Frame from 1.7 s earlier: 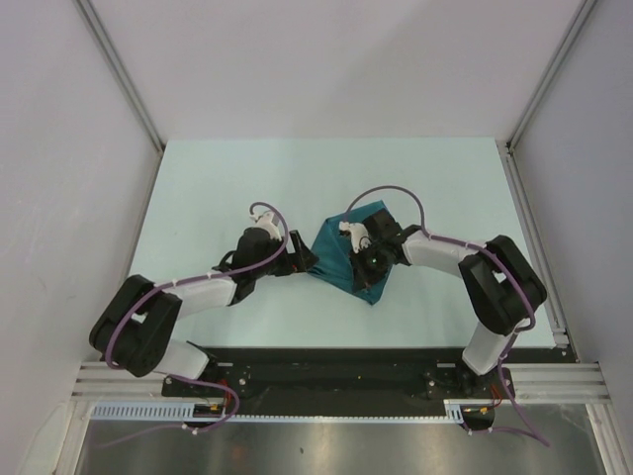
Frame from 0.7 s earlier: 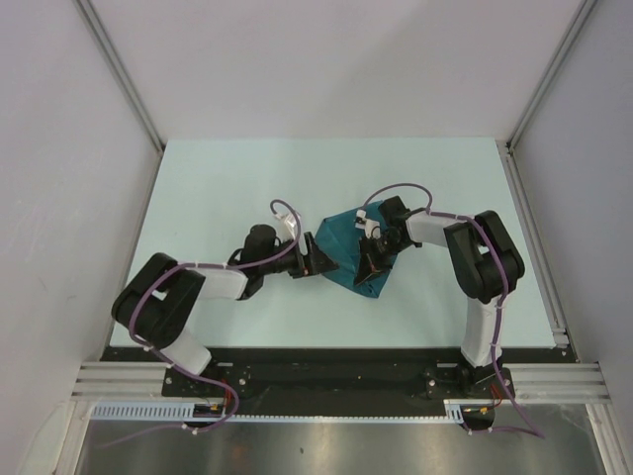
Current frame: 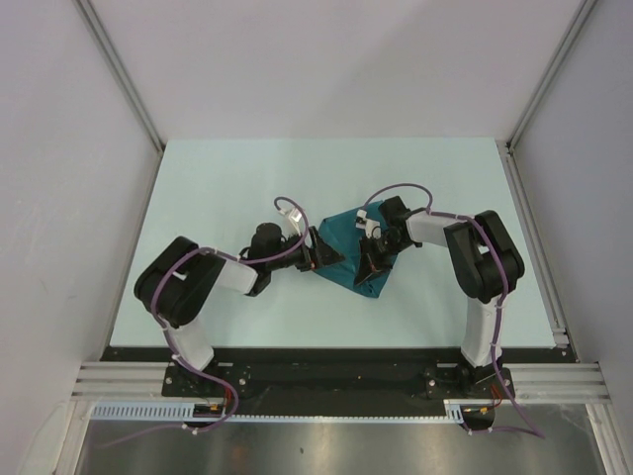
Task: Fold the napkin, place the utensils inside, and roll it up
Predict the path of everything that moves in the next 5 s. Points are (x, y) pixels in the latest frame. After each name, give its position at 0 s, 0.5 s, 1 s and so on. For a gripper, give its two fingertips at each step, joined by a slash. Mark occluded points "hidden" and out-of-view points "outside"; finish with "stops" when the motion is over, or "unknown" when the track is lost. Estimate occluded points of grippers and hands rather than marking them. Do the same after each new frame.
robot's left gripper: (330, 260)/(344, 256) (329, 260)/(344, 257) (330, 259)/(345, 257) (329, 260)/(344, 257) (330, 266)/(345, 263) (331, 267)/(345, 264) (330, 266)/(345, 263) (316, 249)/(333, 248) (297, 246)/(314, 247) (303, 259)/(315, 259) (315, 255)/(319, 255)
robot's right gripper: (357, 283)/(357, 283) (353, 269)/(364, 267) (347, 266)/(361, 258) (343, 270)/(357, 260) stops

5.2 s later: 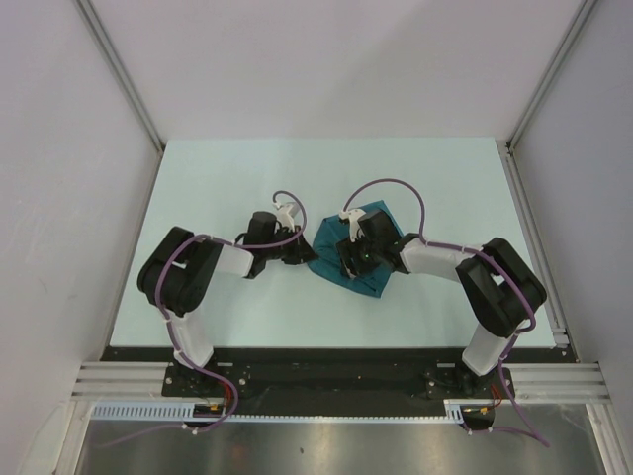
robot's left gripper: (318, 256)/(318, 256) (318, 256)/(318, 256) (316, 257)/(316, 257) (316, 257)/(316, 257) (316, 257)/(316, 257) (315, 257)/(315, 257) (307, 250)/(316, 248) (297, 246)/(313, 244) (307, 249)/(322, 249) (311, 251)/(323, 251) (322, 248)/(323, 248)
robot's right gripper: (342, 273)/(357, 264) (336, 273)/(359, 254) (328, 285)/(347, 263) (328, 287)/(343, 263) (325, 282)/(340, 258) (329, 275)/(337, 265) (332, 268)/(334, 267) stops

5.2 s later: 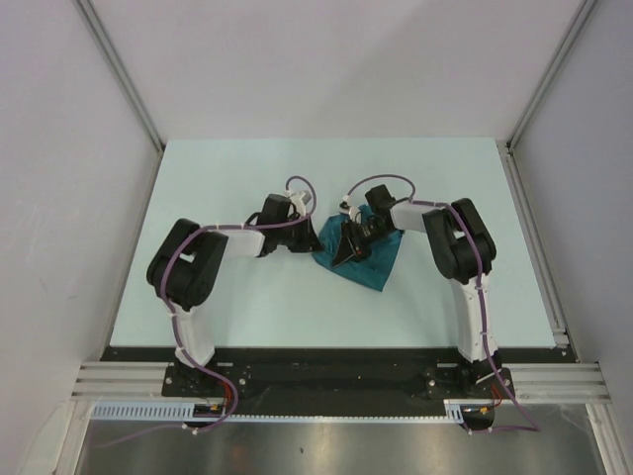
teal cloth napkin: (361, 245) (362, 245) (362, 245) (362, 244) (361, 243) (359, 244) (350, 254) (347, 265) stops
robot's left gripper: (323, 248)/(323, 248) (323, 247)/(323, 247) (323, 248)/(323, 248) (321, 248)/(321, 248) (322, 246)/(322, 246) (322, 240)/(327, 239) (294, 239)/(314, 237) (289, 259)/(309, 257) (307, 266)/(314, 265) (314, 263)/(314, 263) (313, 263)/(313, 263)
robot's right gripper: (334, 265)/(337, 267) (347, 247)/(363, 241) (334, 284)/(350, 265) (340, 273)/(351, 258) (343, 261)/(352, 250) (344, 257)/(346, 256) (332, 274)/(333, 274) (331, 287)/(331, 287) (328, 288)/(329, 288) (327, 270)/(340, 268) (329, 297)/(344, 278)

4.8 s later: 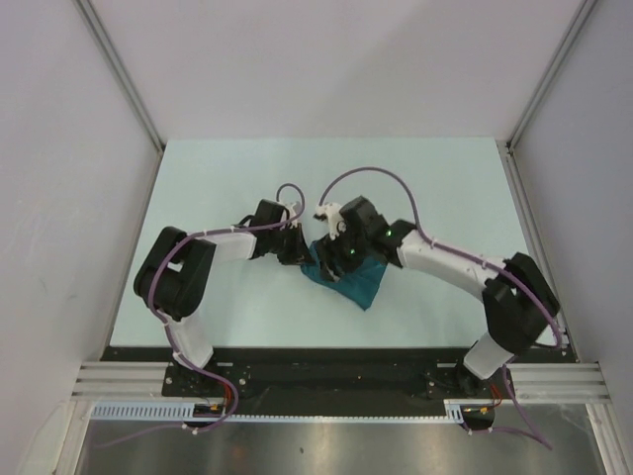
teal cloth napkin: (348, 265) (349, 264) (349, 265) (347, 275) stops
robot's left gripper: (313, 263)/(313, 263) (313, 263)/(313, 263) (311, 263)/(314, 263) (285, 249)/(306, 246) (292, 258)/(311, 256) (313, 259)/(322, 259) (318, 264)/(318, 264) stops
robot's right gripper: (321, 277)/(337, 264) (329, 289)/(344, 271) (335, 287)/(340, 281) (330, 294)/(331, 293) (329, 296)/(330, 296) (331, 295)/(332, 295) (334, 291)/(339, 293) (336, 281)/(355, 271) (343, 309)/(362, 298) (353, 320)/(362, 317) (361, 318)/(372, 317)

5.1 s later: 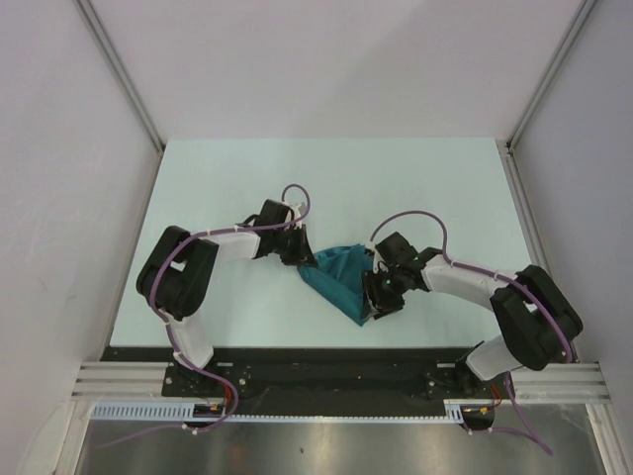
teal cloth napkin: (347, 279) (349, 280) (349, 280) (349, 279) (349, 279) (348, 287) (350, 298) stops
robot's left gripper: (316, 265)/(316, 265) (316, 265)/(316, 265) (317, 264)/(317, 264) (317, 264)/(317, 264) (309, 257)/(324, 254) (279, 259)/(298, 253) (299, 269)/(316, 267) (310, 275)/(322, 274) (318, 279)/(318, 279) stops
robot's right gripper: (362, 317)/(373, 316) (341, 298)/(364, 286) (324, 306)/(341, 285) (325, 299)/(341, 282) (331, 292)/(339, 285) (325, 305)/(331, 301) (331, 309)/(336, 308) (330, 309)/(334, 308) (329, 301)/(344, 298) (321, 308)/(340, 288) (324, 314)/(337, 298)

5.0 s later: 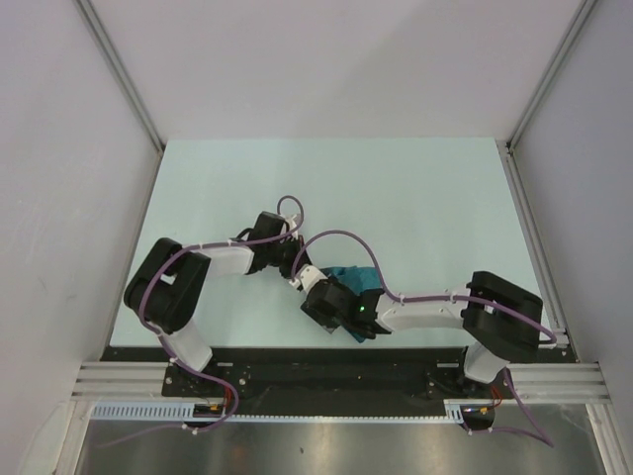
teal cloth napkin: (352, 299) (350, 296) (349, 299) (351, 300) (352, 301) (353, 302) (353, 301) (352, 300) (350, 298) (339, 305) (335, 310)
robot's left gripper: (318, 276)/(318, 276) (310, 273)/(323, 270) (295, 272)/(312, 267) (311, 279)/(323, 277) (323, 278)/(323, 278) (324, 277)/(324, 277) (325, 276)/(325, 276) (325, 275)/(326, 275) (303, 262)/(319, 258) (290, 271)/(308, 267) (300, 283)/(313, 280)
robot's right gripper: (324, 314)/(337, 298) (330, 303)/(334, 298) (326, 311)/(328, 309) (328, 309)/(330, 308) (329, 299)/(340, 296) (316, 313)/(329, 299) (324, 312)/(337, 298) (329, 308)/(342, 293) (334, 303)/(342, 296) (321, 310)/(325, 309) (320, 309)/(322, 308)

